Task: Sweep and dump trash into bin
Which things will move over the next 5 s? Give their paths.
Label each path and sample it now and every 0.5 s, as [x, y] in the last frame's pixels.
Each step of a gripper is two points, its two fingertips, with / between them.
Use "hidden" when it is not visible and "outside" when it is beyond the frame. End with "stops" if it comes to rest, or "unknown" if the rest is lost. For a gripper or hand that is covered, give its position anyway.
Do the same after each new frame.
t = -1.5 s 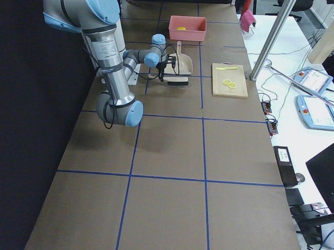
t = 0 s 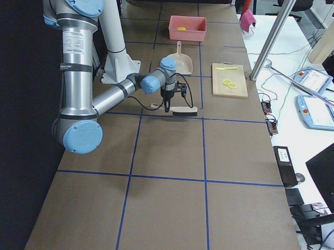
beige hand brush with black bristles: [178, 110] [174, 129] [170, 147] [168, 156] stops
robot's right gripper: [166, 110]/[166, 113] [160, 134]/[159, 138] [157, 151]/[157, 155] [155, 155]/[155, 159] [157, 155]/[156, 160] [160, 148]/[159, 162] [160, 151]/[161, 167] [160, 153]/[161, 171] [162, 159]/[162, 177] stops

